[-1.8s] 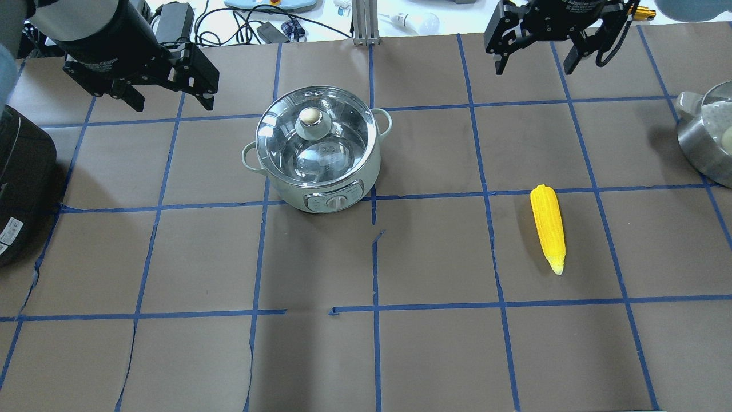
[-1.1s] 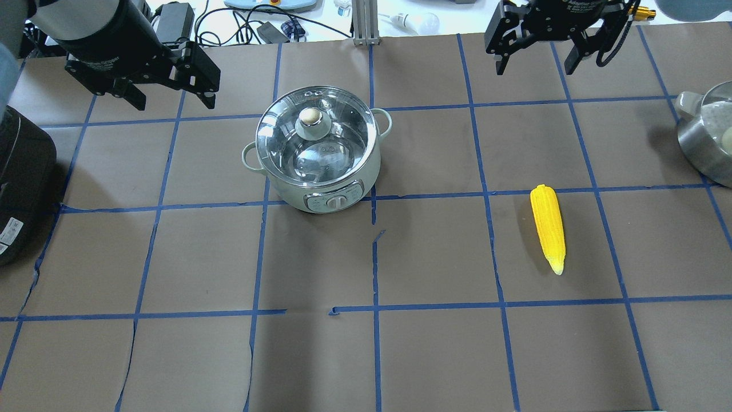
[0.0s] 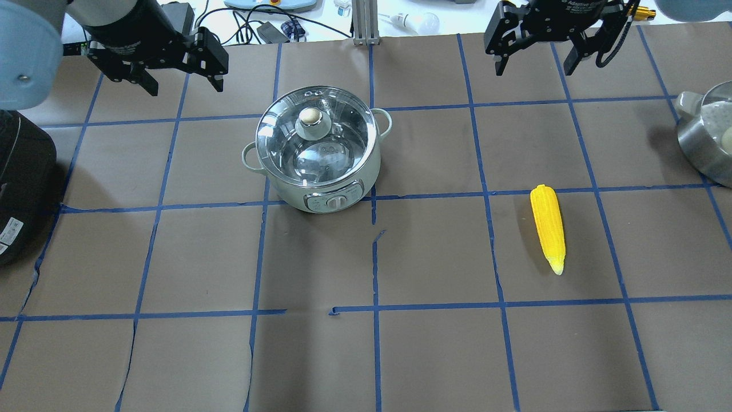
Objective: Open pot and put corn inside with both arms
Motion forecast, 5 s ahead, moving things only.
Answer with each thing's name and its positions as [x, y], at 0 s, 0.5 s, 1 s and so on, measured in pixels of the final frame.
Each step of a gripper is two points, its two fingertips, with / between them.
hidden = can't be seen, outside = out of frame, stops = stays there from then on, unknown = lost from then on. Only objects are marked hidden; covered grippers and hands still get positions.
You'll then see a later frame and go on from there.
glass pot lid: [316, 136] [316, 136] [316, 136] [316, 136] [316, 136] [316, 136] [320, 138] [313, 131] [276, 115] [212, 113] [167, 129]
robot's left gripper: [161, 91]/[220, 87] [214, 85]/[267, 78] [259, 92]/[307, 86] [285, 108]/[330, 102] [291, 116]/[331, 111] [297, 124]/[327, 120] [304, 126]/[330, 122] [302, 121]/[327, 117] [261, 101]/[287, 96] [194, 93]/[219, 90] [141, 117]/[165, 116]

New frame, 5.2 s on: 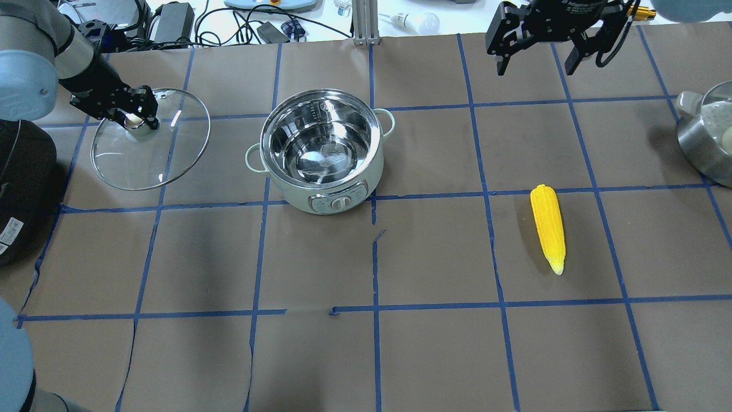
glass pot lid: [151, 140] [160, 154] [169, 157] [162, 174] [157, 195] stops
yellow corn cob: [549, 228] [549, 228] [549, 228] [549, 228] [549, 228] [549, 228] [550, 229] [549, 219] [546, 167] [491, 124] [425, 117]
robot's left gripper: [132, 127]/[155, 126] [141, 142]/[163, 141] [157, 147]/[178, 147] [140, 167]/[160, 166] [142, 186]/[162, 185] [140, 184]/[163, 182] [135, 164]/[173, 161] [138, 139]/[185, 133] [141, 112]/[200, 108] [154, 112]/[216, 106] [120, 108]/[184, 101]
robot's right gripper: [502, 71]/[564, 71] [500, 83]/[557, 84] [522, 107]/[573, 109] [524, 154]/[569, 154] [524, 197]/[567, 194] [525, 215]/[559, 212] [530, 223]/[560, 220] [538, 218]/[555, 217] [539, 165]/[556, 163] [482, 107]/[498, 105] [391, 97]/[407, 99]

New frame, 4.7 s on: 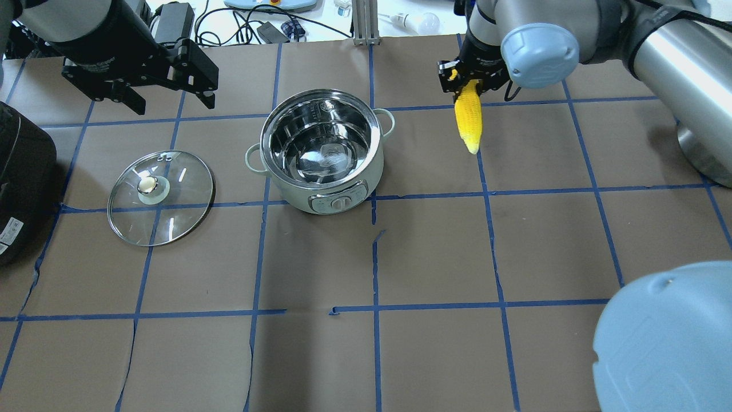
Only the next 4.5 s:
yellow corn cob: [468, 111] [403, 121] [337, 130] [320, 138] [319, 145] stops
robot's left gripper: [146, 109]/[209, 103] [108, 109]/[172, 103] [97, 115]/[161, 107] [99, 118]/[163, 111] [99, 115]/[162, 108] [100, 114]/[163, 106] [106, 113]/[169, 103] [143, 121]/[206, 109] [150, 122]/[212, 111] [149, 123]/[212, 112]
robot's right gripper: [453, 99]/[470, 99] [358, 97]/[374, 100] [316, 113]/[332, 117] [303, 119]/[333, 127] [343, 99]/[389, 106] [429, 83]/[485, 85] [483, 92]/[544, 87] stops

